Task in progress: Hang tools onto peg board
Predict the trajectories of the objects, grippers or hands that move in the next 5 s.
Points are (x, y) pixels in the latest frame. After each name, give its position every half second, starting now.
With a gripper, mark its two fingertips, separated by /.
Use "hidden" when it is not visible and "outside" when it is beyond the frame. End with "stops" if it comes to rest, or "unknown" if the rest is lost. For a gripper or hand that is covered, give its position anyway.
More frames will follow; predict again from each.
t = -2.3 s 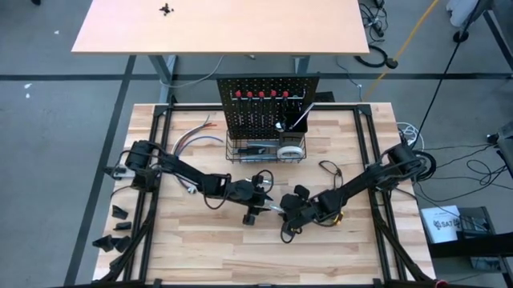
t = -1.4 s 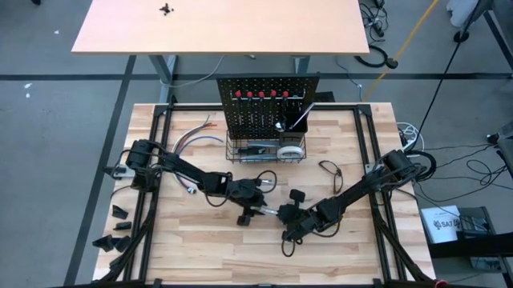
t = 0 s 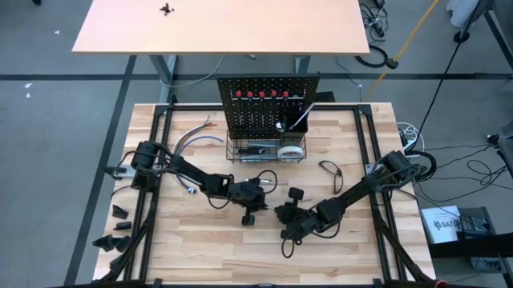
large silver wrench: (269, 209) (269, 209) (262, 193) (253, 172) (249, 163) (247, 170) (245, 168) (245, 165) (247, 168) (259, 165) (284, 145)
robot's left gripper: (265, 208)/(265, 209) (263, 209)/(263, 210) (258, 195)/(257, 196) (246, 161)/(246, 162) (247, 172)/(247, 172) (245, 169)/(245, 169) (243, 172)/(243, 172) (243, 171)/(243, 171) (242, 168)/(241, 170) (226, 160)/(223, 168) (209, 136)/(210, 151)
robot's right gripper: (275, 211)/(275, 210) (284, 218)/(286, 209) (296, 196)/(298, 186) (288, 194)/(288, 182) (266, 176)/(268, 170) (245, 166)/(245, 163) (245, 161)/(244, 159) (245, 161)/(244, 161) (245, 165)/(245, 165) (258, 171)/(258, 170) (283, 154)/(283, 154)

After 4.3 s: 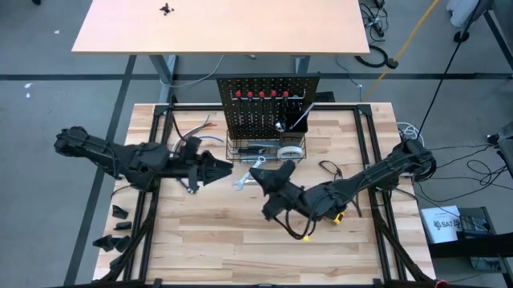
large silver wrench: (249, 173) (274, 153) (299, 134) (302, 120) (303, 119) (299, 122) (293, 125) stops
robot's left gripper: (234, 167)/(233, 172) (213, 143)/(212, 157) (207, 130)/(211, 146) (207, 128)/(211, 144) (207, 128)/(212, 144) (207, 128)/(212, 144) (207, 128)/(212, 144) (221, 156)/(223, 170) (222, 185)/(223, 198) (224, 188)/(225, 201) (226, 188)/(227, 202)
robot's right gripper: (250, 170)/(250, 170) (270, 167)/(270, 167) (297, 134)/(297, 134) (300, 119)/(300, 119) (302, 118)/(302, 118) (301, 120)/(302, 118) (299, 122)/(304, 117) (286, 140)/(289, 132) (268, 199)/(268, 191) (260, 196)/(262, 189) (259, 186)/(261, 179)

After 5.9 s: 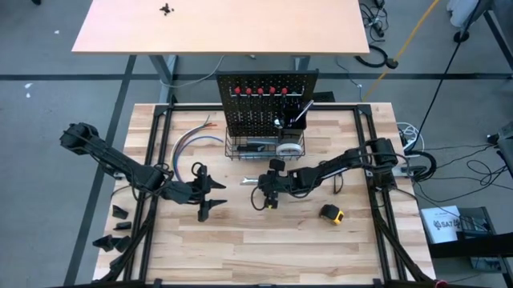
small silver wrench: (256, 181) (256, 194) (256, 202) (256, 203) (256, 204) (257, 206) (257, 207) (257, 207) (257, 207) (256, 207) (236, 199)
robot's left gripper: (226, 189)/(227, 202) (226, 189)/(227, 202) (226, 191)/(226, 204) (226, 192)/(226, 205) (228, 191)/(228, 204) (227, 191)/(228, 203) (238, 198)/(237, 210) (247, 202)/(245, 214) (251, 201)/(250, 210) (248, 206)/(248, 206) (227, 200)/(227, 200)
robot's right gripper: (261, 187)/(262, 180) (261, 198)/(262, 191) (257, 208)/(258, 200) (262, 207)/(262, 200) (267, 210)/(267, 207) (266, 211)/(267, 210) (264, 208)/(265, 207) (265, 207)/(265, 207) (265, 207)/(265, 207) (262, 209)/(263, 206) (278, 203)/(281, 193)

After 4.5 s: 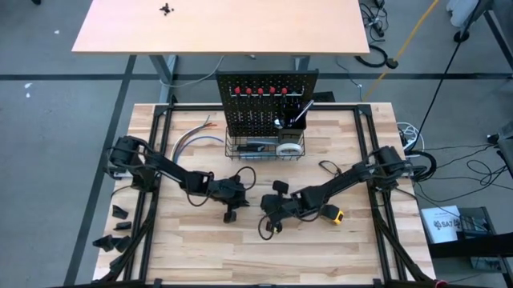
small silver wrench: (256, 207) (236, 199) (215, 164) (216, 149) (222, 139) (222, 143) (230, 149) (229, 153) (236, 157) (278, 139) (289, 129)
robot's left gripper: (248, 206)/(248, 206) (227, 200)/(227, 200) (206, 167)/(206, 167) (211, 155)/(211, 155) (214, 150)/(214, 150) (214, 154)/(214, 154) (221, 159)/(221, 159) (220, 159)/(221, 161) (201, 144)/(199, 156) (191, 132)/(192, 147) (199, 134)/(201, 148)
robot's right gripper: (262, 209)/(263, 206) (278, 203)/(281, 193) (265, 195)/(266, 183) (238, 158)/(239, 148) (227, 154)/(227, 148) (227, 149)/(227, 144) (227, 147)/(227, 143) (225, 149)/(225, 149) (234, 151)/(234, 151) (276, 136)/(277, 136) (301, 127)/(302, 126)

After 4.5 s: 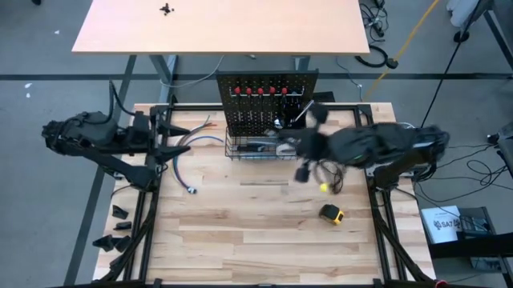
small silver wrench: (278, 139) (289, 129) (300, 118) (303, 112) (300, 114) (291, 122) (287, 126) stops
robot's left gripper: (191, 132)/(192, 147) (199, 134)/(201, 148) (213, 139)/(216, 153) (217, 142)/(221, 154) (217, 142)/(221, 154) (217, 142)/(221, 154) (218, 144)/(221, 156) (224, 157)/(226, 169) (232, 166)/(233, 179) (233, 167)/(234, 180) (234, 163)/(235, 175)
robot's right gripper: (276, 136)/(277, 136) (301, 127)/(302, 126) (304, 116)/(305, 116) (299, 111)/(299, 111) (297, 113)/(298, 113) (295, 118)/(299, 114) (297, 122)/(303, 116) (289, 173)/(290, 165) (328, 190)/(333, 186) (325, 203)/(329, 199) (322, 210)/(328, 201)

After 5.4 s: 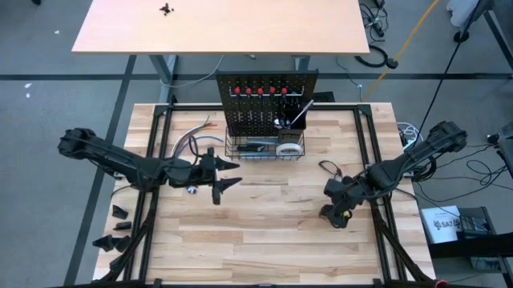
black and yellow tape measure: (331, 214) (331, 214) (330, 214) (320, 216) (294, 206) (261, 187) (249, 173) stops
robot's right gripper: (329, 217)/(334, 204) (333, 222)/(338, 209) (333, 219)/(338, 206) (328, 220)/(333, 210) (302, 216)/(304, 203) (270, 195)/(270, 182) (253, 182)/(255, 169) (249, 181)/(251, 168) stops

